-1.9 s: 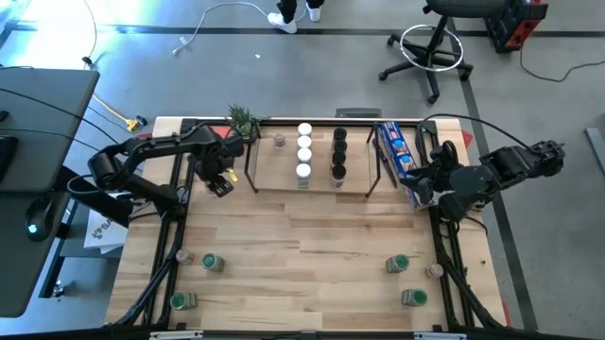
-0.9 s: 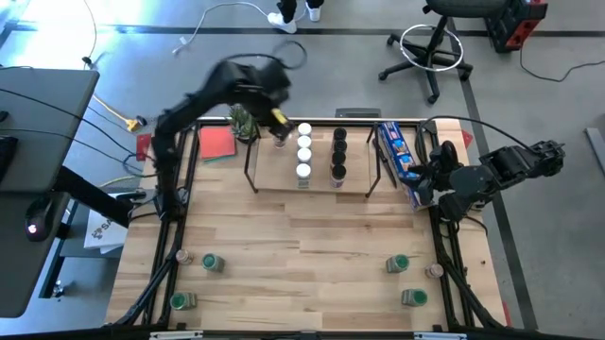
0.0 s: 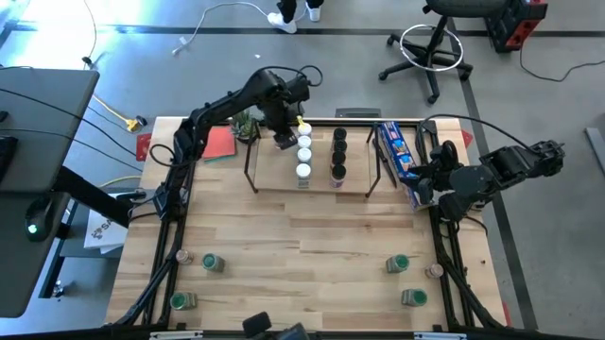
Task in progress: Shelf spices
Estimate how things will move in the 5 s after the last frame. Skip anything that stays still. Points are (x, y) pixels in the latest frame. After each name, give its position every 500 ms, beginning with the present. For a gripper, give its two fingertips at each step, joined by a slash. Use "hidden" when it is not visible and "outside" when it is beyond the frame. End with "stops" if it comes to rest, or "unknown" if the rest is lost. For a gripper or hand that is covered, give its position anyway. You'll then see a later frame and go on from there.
robot's left gripper: (278, 133)/(283, 141) (277, 143)/(278, 152) (276, 146)/(277, 154) (278, 142)/(280, 153) (270, 144)/(273, 155) (284, 140)/(284, 142) (281, 146)/(281, 146) (276, 144)/(276, 144) (286, 147)/(286, 147) (251, 215)/(251, 215) (192, 242)/(194, 252)
robot's right gripper: (400, 179)/(407, 171) (400, 179)/(407, 170) (400, 178)/(407, 170) (400, 178)/(407, 170) (400, 178)/(407, 170) (400, 178)/(407, 170) (399, 178)/(406, 170) (399, 178)/(407, 170) (399, 178)/(407, 168) (398, 174)/(405, 161) (394, 172)/(401, 158)

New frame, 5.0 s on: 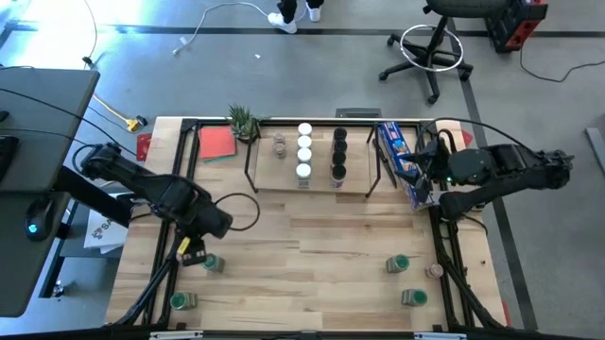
pink spice jar: (184, 257) hidden hidden hidden hidden (200, 271) hidden hidden hidden hidden hidden
robot's left gripper: (192, 242)/(194, 252) (184, 244)/(184, 262) (182, 244)/(181, 261) (181, 244)/(181, 260) (181, 250)/(181, 263) (198, 253)/(198, 254) (198, 254)/(203, 264) (193, 269)/(200, 282) (189, 269)/(196, 282) (186, 261)/(192, 275) (188, 261)/(196, 276)
robot's right gripper: (394, 172)/(401, 158) (394, 167)/(401, 156) (393, 161)/(401, 152) (392, 154)/(400, 147) (385, 157)/(393, 150) (383, 155)/(391, 145) (383, 157)/(390, 147) (383, 157)/(390, 147) stops

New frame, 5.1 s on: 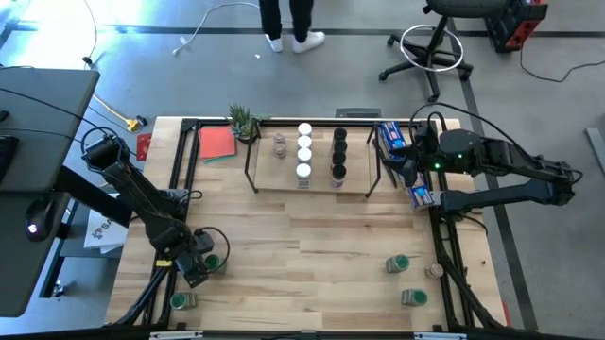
pink spice jar: hidden (211, 271) (211, 272) (211, 272) (211, 272) hidden hidden hidden (253, 202) hidden hidden
green-lidded spice jar: (216, 263) (230, 265) stops
robot's left gripper: (188, 261)/(196, 275) (197, 263)/(197, 263) (208, 254)/(211, 258) (204, 254)/(205, 270) (207, 261)/(203, 280) (212, 264)/(208, 284) (214, 268)/(211, 283) (203, 259)/(202, 271) (238, 205)/(240, 217) (272, 165)/(272, 176) (275, 157)/(274, 167)
robot's right gripper: (382, 161)/(389, 152) (382, 160)/(389, 151) (382, 162)/(388, 151) (380, 162)/(387, 156) (364, 154)/(372, 149) (353, 157)/(361, 153) (353, 158)/(360, 155) (353, 160)/(360, 155) (353, 161)/(360, 155) (352, 172)/(358, 166) (353, 171)/(359, 165)

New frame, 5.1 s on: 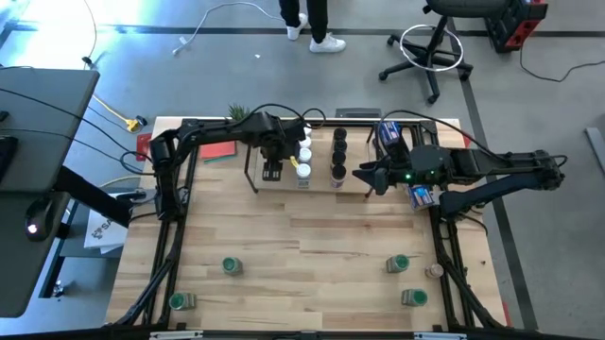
robot's left gripper: (277, 156)/(276, 167) (281, 155)/(279, 167) (277, 153)/(277, 166) (275, 147)/(280, 160) (281, 157)/(287, 171) (277, 164)/(283, 177) (276, 165)/(283, 178) (276, 165)/(283, 178) (273, 160)/(280, 174) (250, 140)/(258, 152) (248, 137)/(256, 150)
robot's right gripper: (353, 171)/(359, 165) (353, 172)/(360, 165) (355, 172)/(361, 165) (407, 232)/(407, 218) (429, 275)/(426, 259) (437, 278)/(433, 262) (438, 274)/(436, 261) (431, 258)/(435, 249) (376, 228)/(381, 220) (321, 235)/(322, 227) (305, 242)/(307, 234)

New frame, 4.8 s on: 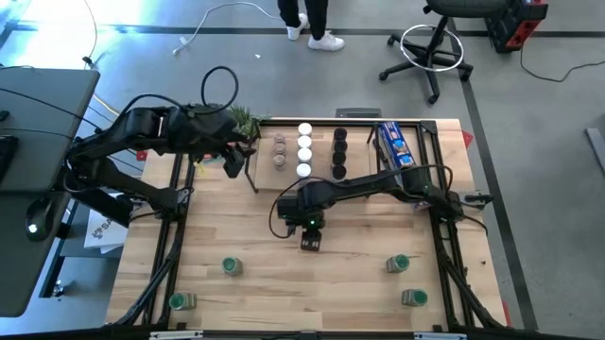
robot's left gripper: (247, 137)/(255, 149) (247, 138)/(256, 151) (250, 171)/(252, 187) (289, 222)/(282, 236) (298, 222)/(292, 237) (300, 224)/(292, 240) (298, 227)/(294, 236) (316, 232)/(316, 233) (324, 240)/(324, 240) (334, 241)/(332, 259) (335, 241)/(333, 262)
robot's right gripper: (312, 240)/(314, 231) (299, 240)/(302, 228) (303, 226)/(303, 211) (355, 187)/(362, 172) (396, 168)/(403, 154) (402, 175)/(408, 159) (402, 173)/(408, 158) (402, 173)/(408, 157) (404, 179)/(408, 161) (413, 182)/(415, 164) (417, 181)/(419, 163)

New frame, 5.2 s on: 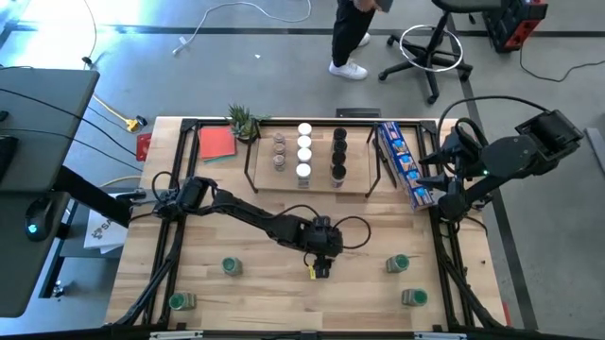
robot's left gripper: (334, 242)/(334, 260) (331, 239)/(333, 250) (288, 196)/(295, 205) (283, 173)/(289, 182) (279, 168)/(285, 177) (276, 166)/(282, 176) (271, 166)/(279, 177) (270, 160)/(279, 172) (279, 156)/(289, 167) (278, 168)/(286, 182) (277, 172)/(284, 187)
robot's right gripper: (417, 181)/(419, 164) (417, 181)/(419, 163) (415, 167)/(419, 149) (410, 150)/(417, 134) (402, 148)/(410, 133) (402, 147)/(410, 132) (402, 147)/(410, 133) (402, 148)/(410, 133) (403, 232)/(401, 214) (406, 273)/(413, 261) (393, 266)/(412, 260)

